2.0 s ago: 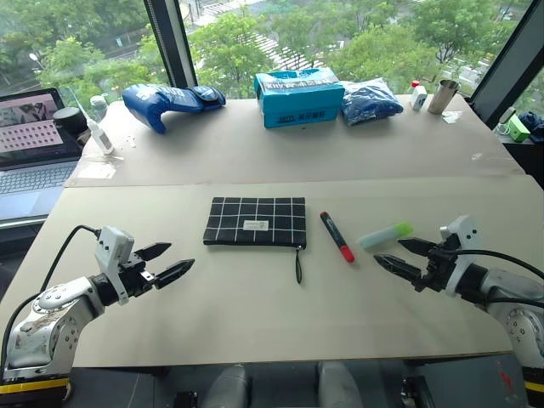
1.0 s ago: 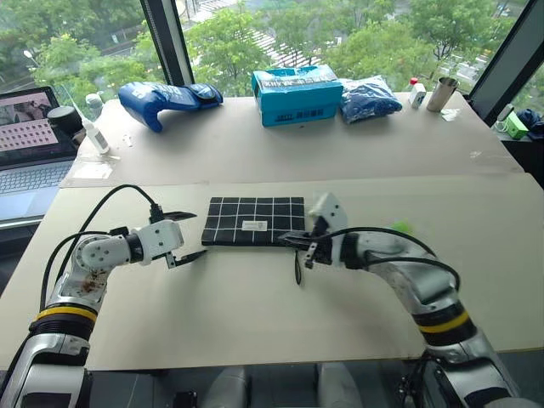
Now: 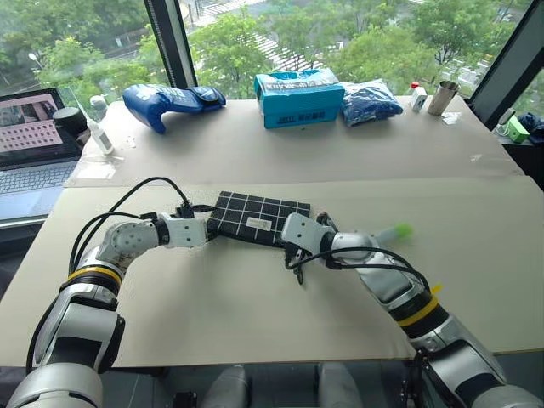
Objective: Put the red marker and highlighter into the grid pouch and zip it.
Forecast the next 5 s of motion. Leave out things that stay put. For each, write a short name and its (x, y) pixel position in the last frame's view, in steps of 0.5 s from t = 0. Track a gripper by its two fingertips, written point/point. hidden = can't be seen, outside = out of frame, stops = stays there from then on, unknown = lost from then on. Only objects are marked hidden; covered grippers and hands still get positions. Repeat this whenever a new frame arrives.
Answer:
black grid pouch: (258, 219) (259, 220) (246, 207) (253, 197) (247, 200) (253, 200) (256, 200) (258, 200) (261, 203) (264, 200) (264, 198)
black marker with red cap: (337, 237) (337, 237) (329, 235) (329, 235) (329, 235) (329, 235) (327, 236) (324, 237) (324, 237) hidden (324, 237)
left gripper: (217, 208)/(220, 233) (221, 223)/(221, 227) (209, 225)/(210, 228) (221, 219)/(222, 223) (217, 226)/(218, 229) (225, 227)/(225, 230) (228, 227)/(229, 230) (230, 227)/(231, 231) (233, 228)/(234, 231) (234, 226)/(235, 229) (236, 225)/(237, 228)
right gripper: (286, 237)/(281, 243) (286, 233)/(280, 239) (335, 183)/(310, 196) (307, 217)/(283, 236) (307, 206)/(286, 217) (301, 203)/(288, 212) (296, 198)/(292, 201) (291, 195)/(288, 198) (278, 212)/(275, 216) (242, 224)/(239, 228) (246, 220)/(244, 229)

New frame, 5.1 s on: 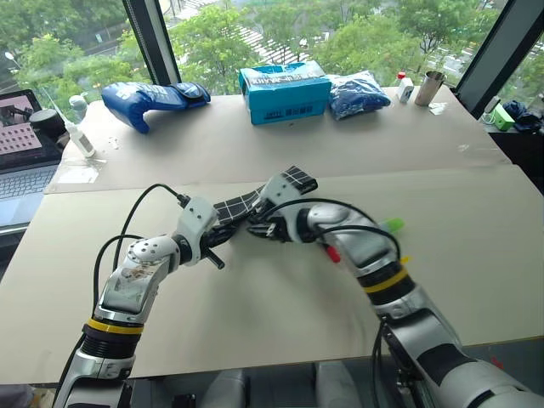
black grid pouch: (264, 198) (259, 197) (264, 198) (264, 196) (263, 196) (263, 197) (262, 198) (267, 198) (274, 200) (278, 201) (279, 201)
green highlighter: (377, 233) (378, 233) (382, 233) (382, 233) (382, 231) (381, 230) (380, 230) (364, 229) (341, 220) (333, 202) (337, 205)
left gripper: (236, 224)/(237, 228) (228, 223)/(229, 226) (234, 224)/(235, 228) (235, 224)/(236, 227) (234, 224)/(235, 227) (232, 224)/(233, 228) (231, 224)/(232, 228) (235, 226)/(236, 229) (243, 228)/(244, 231) (249, 230)/(250, 234) (251, 229)/(252, 233)
right gripper: (249, 218)/(246, 229) (368, 191)/(355, 200) (401, 200)/(386, 215) (406, 200)/(388, 234) (396, 205)/(384, 235) (385, 210)/(380, 236) (380, 220)/(379, 237) (364, 220)/(365, 237) (342, 213)/(341, 229) (334, 197)/(334, 208) (336, 200)/(336, 211)

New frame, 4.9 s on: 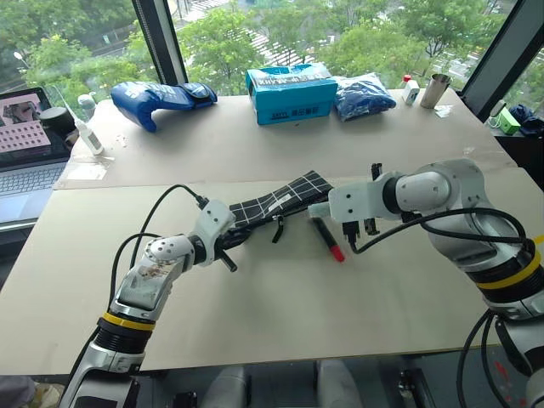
black grid pouch: (280, 201) (279, 201) (276, 200) (274, 199) (271, 197) (269, 193) (280, 200) (282, 203) (282, 202) (283, 199) (288, 202)
black marker with red cap: (327, 237) (327, 237) (327, 237) (327, 237) (327, 237) (327, 237) (327, 237) (327, 237) (335, 232) (362, 208) (343, 204)
green highlighter: (337, 207) (337, 201) (322, 197) hidden hidden hidden hidden hidden hidden hidden hidden
right gripper: (336, 201)/(337, 212) (335, 196)/(336, 207) (315, 193)/(316, 204) (290, 196)/(291, 207) (285, 188)/(286, 202) (295, 150)/(300, 182) (338, 186)/(326, 212) (333, 226)/(321, 240) (336, 232)/(330, 242) (372, 209)/(368, 217) (353, 202)/(351, 210)

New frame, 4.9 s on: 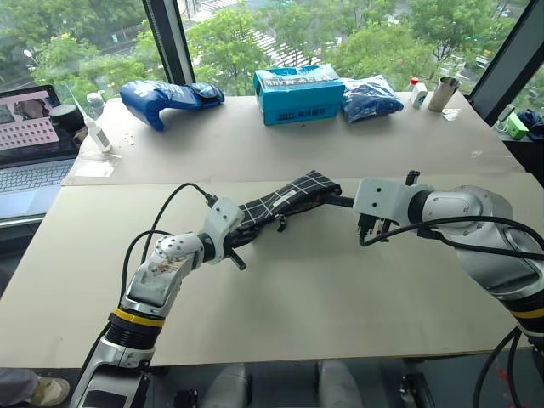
black grid pouch: (288, 201) (288, 204) (286, 205) (285, 201) (284, 196) (287, 194) (289, 193) (291, 195) (298, 204) (304, 216) (310, 229)
black marker with red cap: (349, 203) (318, 210) hidden hidden hidden hidden hidden hidden hidden hidden hidden
left gripper: (259, 229)/(260, 232) (260, 229)/(261, 232) (260, 229)/(260, 232) (258, 227)/(258, 230) (256, 223)/(257, 226) (258, 220)/(258, 224) (258, 220)/(259, 224) (260, 222)/(260, 225) (266, 225)/(267, 229) (273, 232)/(275, 241) (280, 239)/(284, 253)
right gripper: (360, 201)/(359, 209) (323, 206)/(321, 215) (298, 205)/(291, 215) (323, 208)/(311, 226) (338, 223)/(324, 242) (298, 213)/(287, 230) (272, 212)/(267, 220) (292, 211)/(289, 215) (363, 207)/(359, 212) (397, 228)/(388, 237) (432, 248)/(417, 262)

